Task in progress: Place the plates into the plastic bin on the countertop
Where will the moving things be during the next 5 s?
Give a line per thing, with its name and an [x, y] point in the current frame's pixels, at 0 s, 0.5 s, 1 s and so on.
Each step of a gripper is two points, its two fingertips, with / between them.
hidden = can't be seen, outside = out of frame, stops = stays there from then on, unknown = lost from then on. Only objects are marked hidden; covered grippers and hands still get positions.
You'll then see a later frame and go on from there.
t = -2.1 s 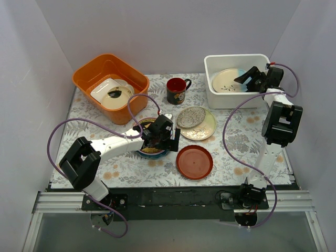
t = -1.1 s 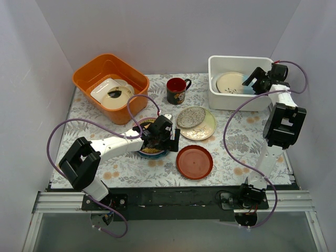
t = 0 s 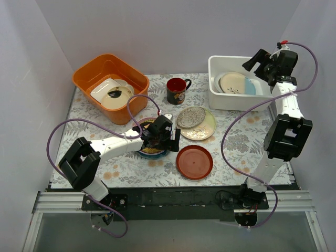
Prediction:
red-brown scalloped plate: [194, 162] [194, 162] [194, 162] [194, 162] [194, 162] [194, 162] [194, 162] [192, 161] stops
robot's left gripper: [160, 146]/[178, 149] [161, 145]/[178, 148] [163, 144]/[181, 146] [167, 145]/[184, 147] [168, 146]/[185, 148] [169, 146]/[186, 148] [170, 146]/[187, 148] [170, 146]/[187, 148] [170, 146]/[187, 148] [170, 146]/[187, 148] [171, 143]/[188, 145]
robot's right gripper: [243, 65]/[256, 72] [237, 65]/[250, 70] [216, 89]/[228, 92] [210, 116]/[222, 118] [210, 140]/[221, 142] [207, 152]/[217, 154] [206, 157]/[213, 158] [204, 156]/[207, 156] [205, 156]/[205, 156] stops

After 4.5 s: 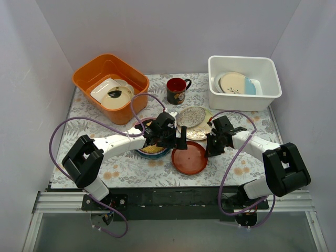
red-brown scalloped plate: [190, 158] [191, 158] [192, 157] [191, 153] [193, 145] [195, 133] [200, 115] [210, 97] [219, 80] [229, 74] [235, 73]
robot's left gripper: [170, 146]/[187, 148] [171, 143]/[188, 145] [171, 139]/[188, 141] [170, 138]/[187, 139] [168, 137]/[185, 139] [167, 135]/[185, 136] [167, 136]/[184, 137] [166, 136]/[184, 137] [166, 136]/[183, 137] stops
robot's right gripper: [206, 156]/[206, 156] [207, 156]/[207, 156] [208, 156]/[208, 156] [208, 152]/[208, 152] [208, 144]/[208, 144] [211, 132]/[211, 132] [217, 116]/[217, 116] [227, 98]/[227, 98] [235, 84]/[235, 84] [246, 78]/[246, 78] [251, 79]/[251, 79]

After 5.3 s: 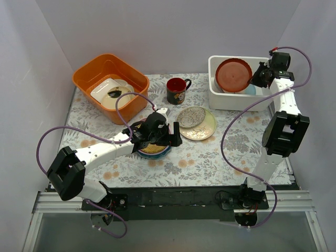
red-brown scalloped plate: [234, 75] [232, 76] [231, 79] [228, 85] [230, 85] stops
robot's left gripper: [164, 140]/[181, 141] [164, 140]/[181, 141] [164, 141]/[181, 141] [163, 141]/[181, 142] [163, 141]/[181, 142] [163, 141]/[180, 142] [155, 135]/[172, 135] [144, 133]/[160, 130] [133, 135]/[150, 130] [132, 136]/[149, 130] [135, 138]/[151, 132]
robot's right gripper: [249, 82]/[249, 82] [247, 83]/[247, 83] [246, 85]/[246, 85] [242, 86]/[248, 89] [241, 78]/[253, 84] [227, 73]/[240, 77] [204, 86]/[217, 86] [184, 111]/[196, 110] [174, 124]/[185, 122] [174, 126]/[184, 123] [174, 131]/[184, 129]

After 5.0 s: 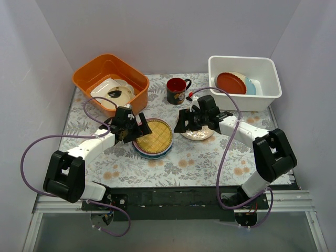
yellow woven plate: [154, 137] [155, 137] [155, 137] [156, 136] [156, 135] [156, 135] [155, 132] [157, 129] [160, 128] stops
robot's left gripper: [135, 138]/[151, 132] [139, 141]/[153, 135] [139, 141]/[152, 135] [140, 140]/[151, 134] [148, 138]/[149, 138] [147, 139]/[148, 139] [146, 139]/[147, 138] [148, 134]/[149, 134] [151, 134]/[151, 133] [150, 134]/[152, 133] [148, 136]/[157, 133]
robot's right gripper: [174, 131]/[184, 129] [171, 133]/[179, 132] [172, 135]/[173, 135] [172, 134]/[173, 134] [171, 136]/[172, 136] [167, 137]/[176, 136] [167, 134]/[176, 132] [167, 132]/[176, 130] [170, 130]/[170, 130] stops

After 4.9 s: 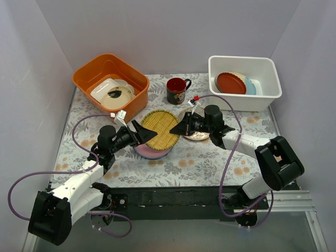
yellow woven plate: [161, 130] [161, 130] [165, 125] [175, 111] [187, 96] [199, 85] [210, 78] [219, 72] [226, 67] [228, 67] [231, 70]
robot's right gripper: [170, 131]/[170, 131] [171, 131]/[171, 131] [175, 126]/[175, 126] [184, 113]/[184, 113] [196, 100]/[196, 100] [209, 88]/[209, 88] [218, 84]/[218, 84] [227, 79]/[227, 79] [234, 74]/[234, 74] [235, 73]/[235, 73] [237, 76]/[237, 76]

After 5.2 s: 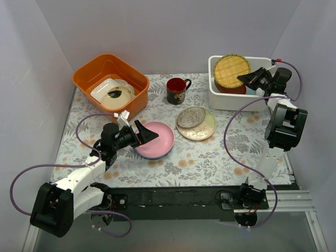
red-brown scalloped plate: [231, 85] [231, 85] [231, 85] [231, 85] [232, 86] [240, 86] [244, 86] stops
yellow woven plate: [232, 71] [232, 73] [231, 76] [232, 78] [235, 80] [247, 83] [251, 84] stops
robot's left gripper: [149, 138]/[158, 134] [149, 138]/[158, 134] [149, 139]/[158, 135] [149, 139]/[158, 135] [149, 139]/[158, 135] [149, 139]/[158, 135] [149, 138]/[158, 134] [149, 138]/[158, 134] [149, 138]/[158, 134] [145, 135]/[156, 130] [134, 136]/[148, 129]
robot's right gripper: [239, 77]/[239, 77] [239, 79]/[239, 79] [238, 82]/[238, 82] [237, 79]/[239, 84] [237, 80]/[243, 88] [246, 70]/[255, 78] [249, 67]/[259, 75] [243, 67]/[253, 75] [212, 79]/[223, 83] [191, 95]/[203, 97] [179, 107]/[191, 107]

